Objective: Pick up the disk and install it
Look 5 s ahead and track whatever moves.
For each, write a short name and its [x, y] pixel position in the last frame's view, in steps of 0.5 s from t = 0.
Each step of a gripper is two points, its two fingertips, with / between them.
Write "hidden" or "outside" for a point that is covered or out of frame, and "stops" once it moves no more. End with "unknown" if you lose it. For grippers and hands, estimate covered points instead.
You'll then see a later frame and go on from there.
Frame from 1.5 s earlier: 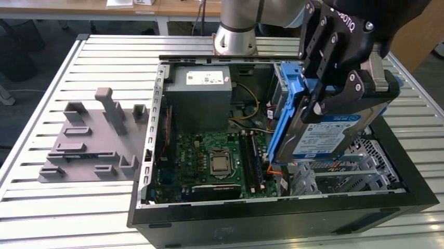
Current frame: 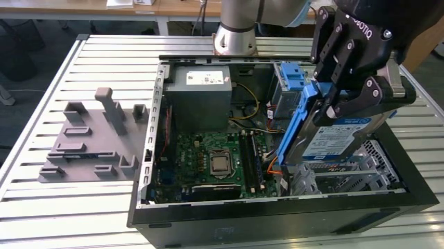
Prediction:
hard disk in blue caddy: [336, 124] [339, 124] [342, 125] [346, 125] [349, 125] [353, 126] [356, 126] [360, 126] [364, 127] [367, 127] [369, 128]
gripper: [314, 105]/[321, 122] [319, 105]/[326, 122] [323, 106]/[330, 123] [327, 106]/[335, 123] [331, 107]/[339, 123] [335, 107]/[343, 124] [339, 107]/[347, 124] [343, 108]/[352, 124] [347, 108]/[356, 125] [352, 109]/[361, 125] [355, 109]/[364, 126]

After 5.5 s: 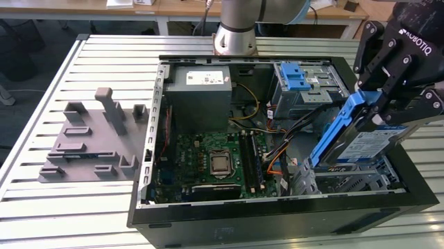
hard disk in blue caddy: [370, 129] [369, 130] [368, 131] [366, 132] [366, 133] [365, 133] [364, 134] [363, 135] [362, 136] [361, 138] [351, 151]
gripper: [354, 111]/[363, 127] [353, 112]/[362, 128] [353, 113]/[361, 129] [352, 114]/[360, 130] [351, 115]/[360, 131] [350, 116]/[359, 132] [350, 117]/[358, 133] [349, 118]/[357, 134] [348, 120]/[356, 136] stops

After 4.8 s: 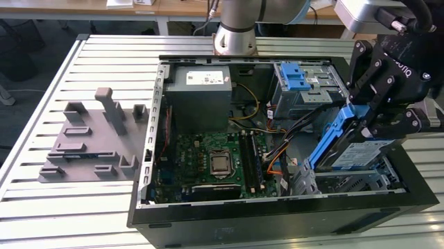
hard disk in blue caddy: [361, 138] [336, 169] [331, 175] stops
gripper: [346, 122]/[354, 138] [346, 121]/[354, 140] [343, 124]/[352, 144] [342, 133]/[347, 143] [342, 139]/[343, 141] [341, 141]/[342, 142] [340, 142]/[341, 143] [339, 143]/[340, 144] [339, 144]/[339, 145] [339, 144]/[339, 146] [343, 144]/[343, 146]

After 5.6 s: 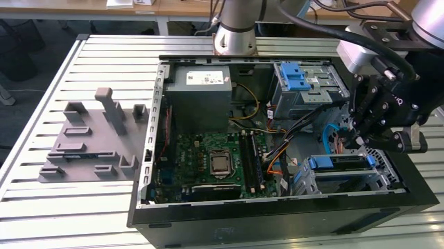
gripper: [350, 144]/[350, 145] [355, 144]/[356, 145] [361, 144]/[361, 145] [364, 143]/[365, 144] [366, 140]/[366, 141] [366, 138]/[367, 139] [367, 137]/[367, 138] [367, 136]/[368, 137] [365, 131]/[365, 132] [364, 127]/[364, 128] [363, 125]/[363, 126]

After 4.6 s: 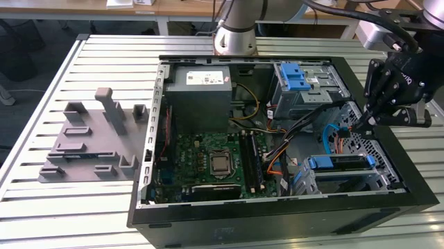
gripper: [364, 126]/[364, 128] [363, 125]/[363, 126] [361, 122]/[362, 125] [358, 120]/[362, 127] [358, 120]/[361, 128] [356, 120]/[359, 128] [355, 122]/[358, 129] [355, 124]/[358, 132] [357, 127]/[360, 134] stops

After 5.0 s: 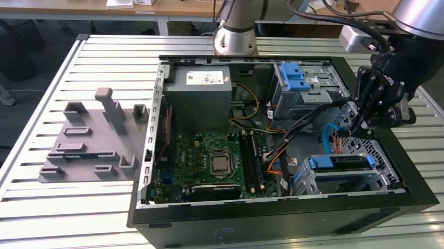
gripper: [357, 130]/[358, 133] [356, 132]/[358, 135] [357, 134]/[359, 137] [357, 135]/[359, 138] [357, 138]/[359, 141] [358, 142]/[360, 145] [359, 144]/[361, 147] stops

